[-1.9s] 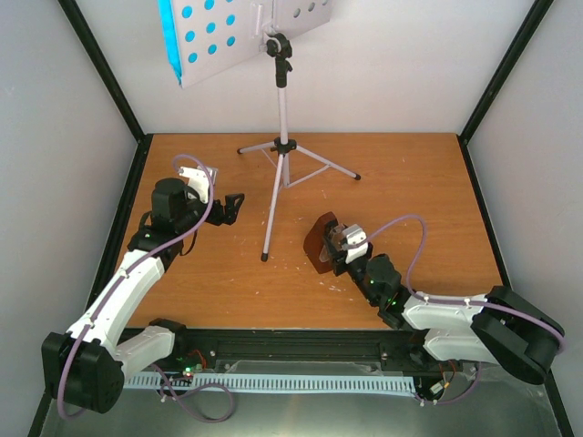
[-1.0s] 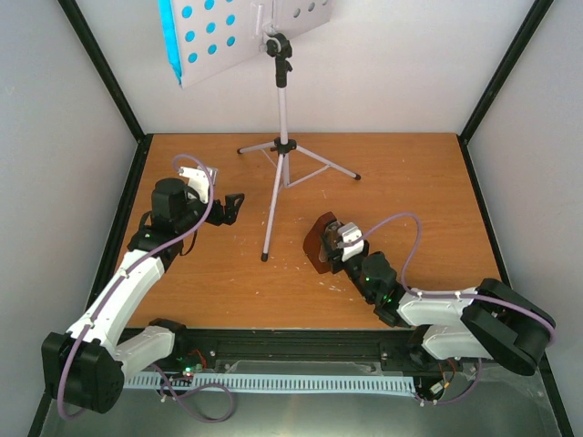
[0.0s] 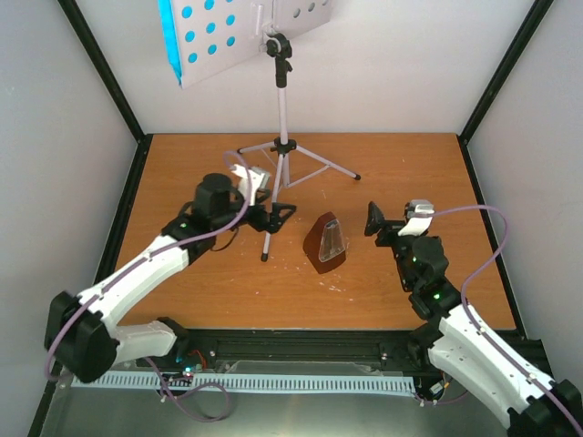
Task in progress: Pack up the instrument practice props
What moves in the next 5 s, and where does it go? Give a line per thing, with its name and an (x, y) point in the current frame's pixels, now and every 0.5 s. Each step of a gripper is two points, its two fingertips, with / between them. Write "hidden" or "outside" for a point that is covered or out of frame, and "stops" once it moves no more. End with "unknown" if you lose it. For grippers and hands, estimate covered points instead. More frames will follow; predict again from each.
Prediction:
brown metronome: (324, 242) (324, 242) (324, 242) (326, 242) (326, 242) (327, 242) (343, 234) (365, 223) stops
white tripod music stand: (270, 96) (270, 96) (270, 96) (270, 96) (270, 96) (270, 96) (270, 96) (270, 96) (270, 96) (258, 101) (240, 116)
blue sheet of music: (206, 24) (206, 24) (206, 24) (206, 24) (206, 24) (206, 24) (206, 24) (206, 24) (206, 24) (189, 29) (175, 49)
robot's left gripper: (271, 193)/(295, 209) (317, 209)/(336, 230) (326, 216)/(336, 232) (324, 213)/(339, 235) (269, 182)/(290, 199) (230, 186)/(254, 194) (229, 187)/(253, 194) (256, 183)/(270, 184) (280, 173)/(287, 173) (282, 172)/(284, 172) (250, 198)/(254, 198)
robot's right gripper: (370, 203)/(406, 204) (373, 212)/(403, 217) (371, 218)/(399, 224) (367, 222)/(396, 225) (336, 216)/(362, 205) (316, 233)/(337, 221) (339, 216)/(358, 211) (353, 206)/(388, 203) (355, 206)/(389, 198) (360, 218)/(394, 208) (351, 227)/(383, 217)

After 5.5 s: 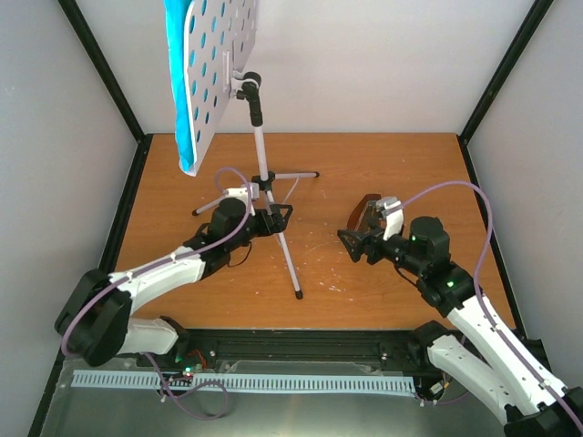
white tripod music stand: (242, 126) (242, 126) (245, 127) (259, 137) (274, 146) (283, 149) (289, 141) (226, 122) (245, 106) (255, 102) (255, 102)
white sheet of music: hidden hidden hidden hidden (239, 62) (240, 62) (220, 58) (153, 51) (177, 50) (191, 49) (192, 48)
blue sheet of music: (193, 67) (193, 67) (200, 70) (238, 85) (276, 99) (296, 105) (320, 94) (269, 65) (309, 41) (323, 37) (324, 36)
robot's left gripper: (267, 212)/(292, 208) (211, 203)/(236, 197) (195, 194)/(220, 193) (216, 199)/(238, 209) (263, 223)/(272, 235) (278, 235)/(279, 238) (273, 231)/(275, 234) (239, 210)/(242, 211) (269, 197)/(272, 197) (242, 195)/(267, 191) (160, 179)/(184, 169)
robot's right gripper: (339, 232)/(366, 218) (278, 237)/(304, 219) (265, 214)/(279, 206) (282, 226)/(284, 224) (297, 246)/(299, 243) (300, 247)/(302, 243) (308, 245)/(326, 220) (322, 230)/(350, 208) (339, 222)/(371, 210) (338, 211)/(368, 201) (283, 208)/(302, 187)

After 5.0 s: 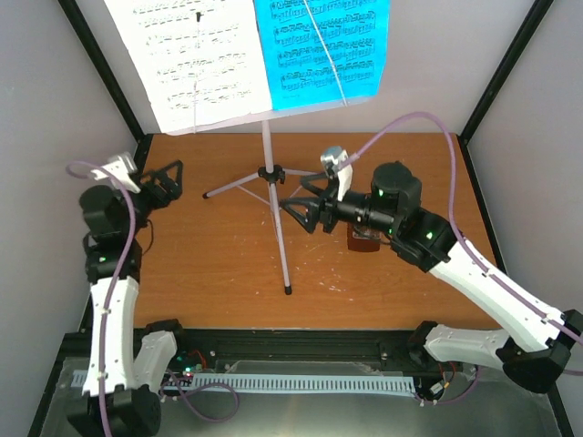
white sheet of music: (192, 48) (192, 48) (192, 48) (192, 48) (192, 48) (186, 49) (179, 50) (173, 50) (168, 51) (159, 52) (156, 52)
robot's left gripper: (155, 173)/(180, 163) (120, 109)/(154, 118) (156, 87)/(172, 99) (179, 77)/(190, 84) (188, 76)/(199, 81) (200, 79)/(206, 82) (203, 79)/(204, 79) stops
robot's right gripper: (281, 203)/(300, 181) (258, 118)/(283, 93) (256, 85)/(280, 70) (251, 78)/(273, 67) (245, 75)/(265, 64) (241, 76)/(256, 67) (240, 70)/(253, 63) (234, 64)/(245, 58) (228, 63)/(244, 53) (224, 56)/(231, 51) (226, 56)/(227, 55)

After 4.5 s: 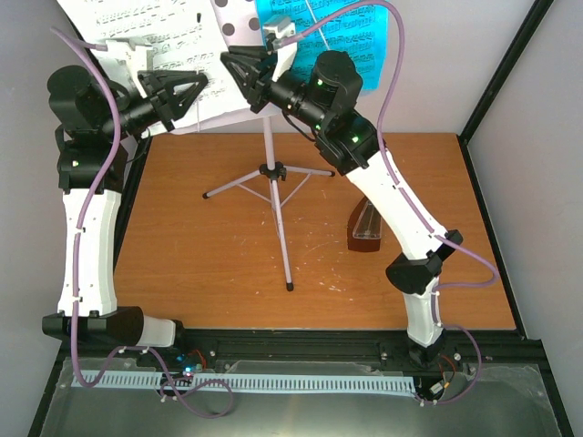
white sheet of music: (159, 52) (156, 52) (160, 51) (160, 51) (156, 52) (149, 53) (174, 51) (197, 50) (200, 50) (222, 51) (269, 52)
robot's right gripper: (224, 56)/(231, 51) (226, 56)/(227, 56) (254, 61)/(255, 61) (228, 61)/(241, 51) (217, 70)/(228, 59) (220, 68)/(221, 67) (250, 65)/(251, 64) (276, 71)/(277, 71) (285, 69)/(299, 60) (252, 79)/(272, 65) (255, 69)/(255, 69)

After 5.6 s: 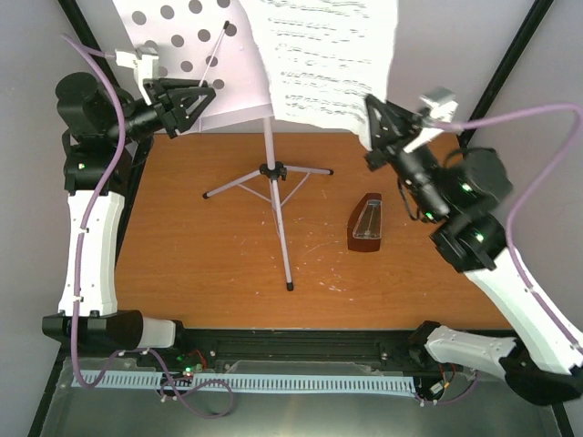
white sheet of music: (323, 53) (337, 113) (309, 218) (323, 262) stops
robot's left gripper: (207, 85)/(214, 92) (193, 101)/(214, 119) (159, 153)/(193, 169) (194, 209)/(218, 208) (219, 212)/(235, 216) (189, 195)/(215, 201) (167, 150)/(199, 169) (195, 123)/(210, 140) (225, 113)/(233, 131) (236, 116)/(243, 131) (237, 115)/(245, 131)
robot's right gripper: (367, 96)/(369, 95) (380, 158)/(380, 157) (341, 239)/(342, 239) (347, 277)/(347, 277) (350, 277)/(351, 277) (341, 249)/(368, 250) (339, 198)/(366, 191) (381, 124)/(409, 122) (404, 66)/(421, 61) (378, 47)/(384, 44) (377, 52)/(384, 49)

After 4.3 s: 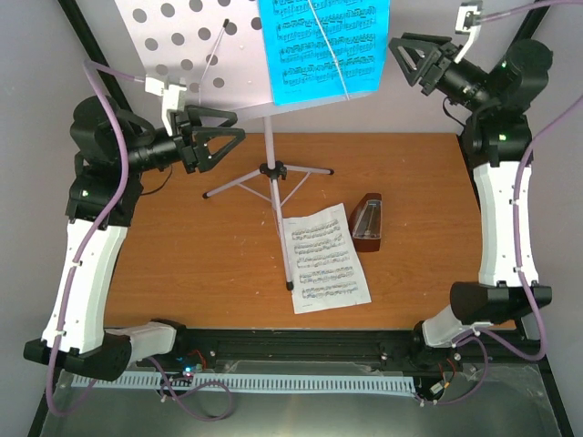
robot's left gripper: (236, 117)/(244, 133) (236, 115)/(244, 131) (237, 116)/(245, 130) (238, 116)/(245, 131) (239, 117)/(245, 131) (240, 116)/(246, 131) (254, 119)/(261, 133) (324, 109)/(334, 121) (339, 70)/(350, 78) (342, 52)/(351, 58) (319, 58)/(338, 66)
robot's right gripper: (390, 43)/(401, 38) (375, 51)/(380, 48) (382, 52)/(389, 49) (377, 55)/(386, 50) (377, 54)/(387, 50) (376, 55)/(379, 53) (371, 57)/(377, 53) (370, 58)/(370, 57) (377, 60)/(378, 59) stops

